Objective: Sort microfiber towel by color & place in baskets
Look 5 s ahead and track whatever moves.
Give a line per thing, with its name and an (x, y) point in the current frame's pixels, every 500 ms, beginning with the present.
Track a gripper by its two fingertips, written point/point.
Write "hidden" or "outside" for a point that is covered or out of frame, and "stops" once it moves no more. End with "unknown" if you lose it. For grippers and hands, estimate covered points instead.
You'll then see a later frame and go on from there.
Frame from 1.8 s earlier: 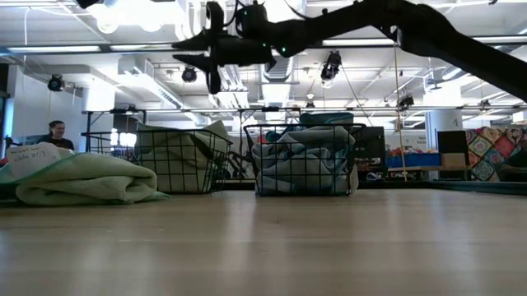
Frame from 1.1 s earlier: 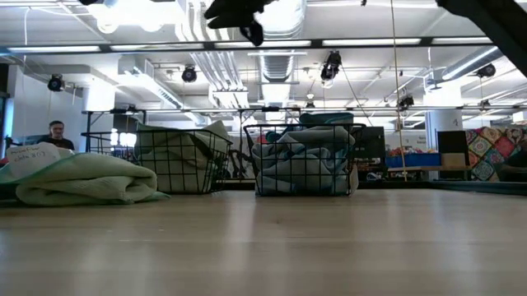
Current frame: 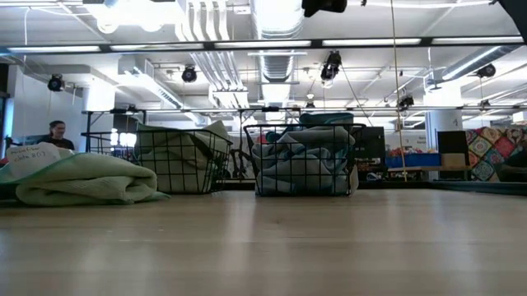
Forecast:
left gripper: outside outside (99, 16)/(103, 15) (77, 59)/(82, 57) (71, 89)/(77, 88) (68, 96)/(75, 94) (66, 102)/(73, 100) (76, 110)/(90, 112) (70, 137)/(86, 137) (71, 152)/(87, 154) (72, 160)/(87, 160)

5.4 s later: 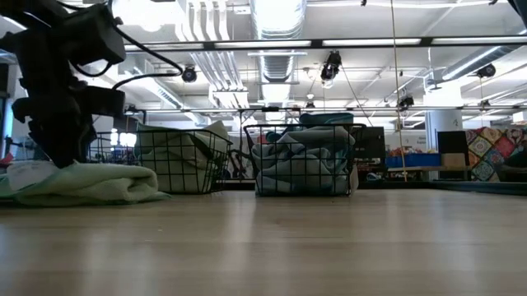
light green towel with handwritten label: (76, 184) (80, 184) (83, 184) (98, 163) (129, 111) (160, 60) (164, 35) (149, 28) (145, 25) (143, 44) (141, 93)
left gripper: (66, 173)/(86, 171) (68, 174)/(82, 172) (70, 174)/(79, 172) (71, 174)/(77, 173) outside outside outside outside outside (138, 7)/(142, 4) (145, 22)/(149, 19)

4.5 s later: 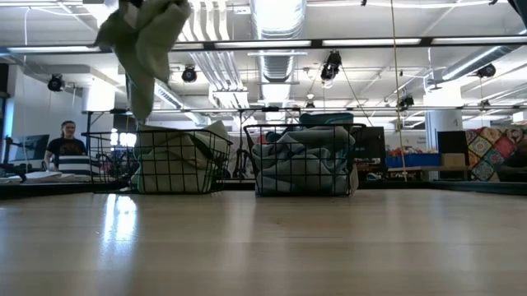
light green towel with handwritten label: (143, 44) (141, 93) (139, 142) (138, 162) stops
left gripper: (138, 7)/(142, 4) (145, 22)/(149, 19) (151, 37)/(155, 34) (136, 42)/(141, 34) (118, 29)/(120, 13) outside outside outside outside outside outside

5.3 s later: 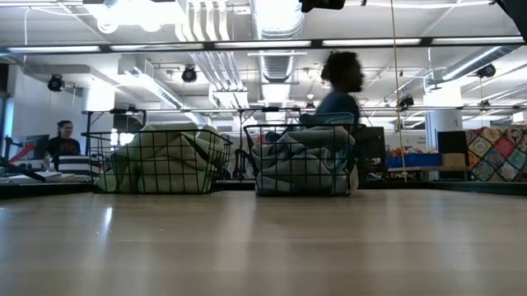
light green towel with green trim: hidden hidden hidden (25, 174) (126, 126) (146, 78) (158, 38) (150, 37) (149, 48) (158, 77) (171, 98)
left gripper: outside outside outside (0, 86)/(4, 84) (124, 60)/(130, 58) outside outside outside outside (152, 48)/(156, 45) (164, 73)/(168, 69)
right gripper: (303, 12)/(300, 2) (302, 12)/(300, 2) (302, 12)/(300, 2) (301, 12)/(300, 3) (301, 13)/(299, 6) (296, 18)/(294, 13) (291, 22)/(288, 18) (284, 25)/(279, 18) stops

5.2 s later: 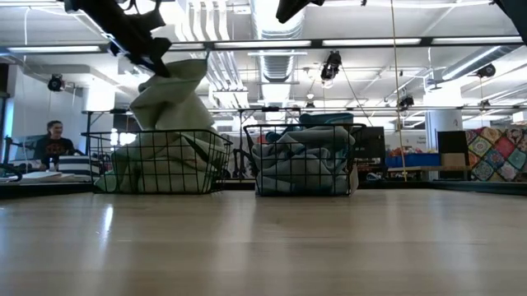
light green towel with green trim: (172, 103) (170, 105) (169, 106) (164, 117) (154, 130) (147, 136) stops
left gripper: (166, 78)/(170, 75) (163, 80)/(167, 77) (162, 81)/(166, 79) (161, 82)/(165, 79) (160, 67)/(166, 63) (159, 51)/(169, 48) outside outside outside outside outside
right gripper: (282, 23)/(277, 16) (282, 23)/(277, 16) (282, 23)/(277, 16) (282, 24)/(277, 17) (283, 23)/(278, 16) (284, 23)/(278, 16) outside outside outside outside (371, 7)/(368, 3)

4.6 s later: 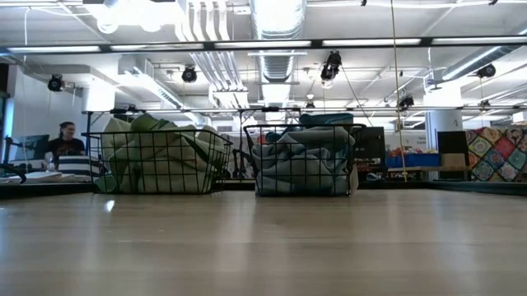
left gripper: outside outside (123, 0)/(114, 0) (136, 18)/(125, 3) (143, 29)/(132, 10) (143, 31)/(131, 11) (141, 32)/(128, 14) (141, 38)/(127, 21) (141, 45)/(127, 28) (141, 56)/(129, 40) (142, 69)/(130, 53)
right gripper: outside (371, 7)/(368, 3) (368, 35)/(364, 27) (364, 47)/(360, 38) (364, 67)/(360, 57) (369, 73)/(367, 64) (377, 75)/(377, 66) (383, 88)/(382, 79) (387, 106)/(386, 97) (391, 118)/(389, 110) (394, 127)/(392, 119)

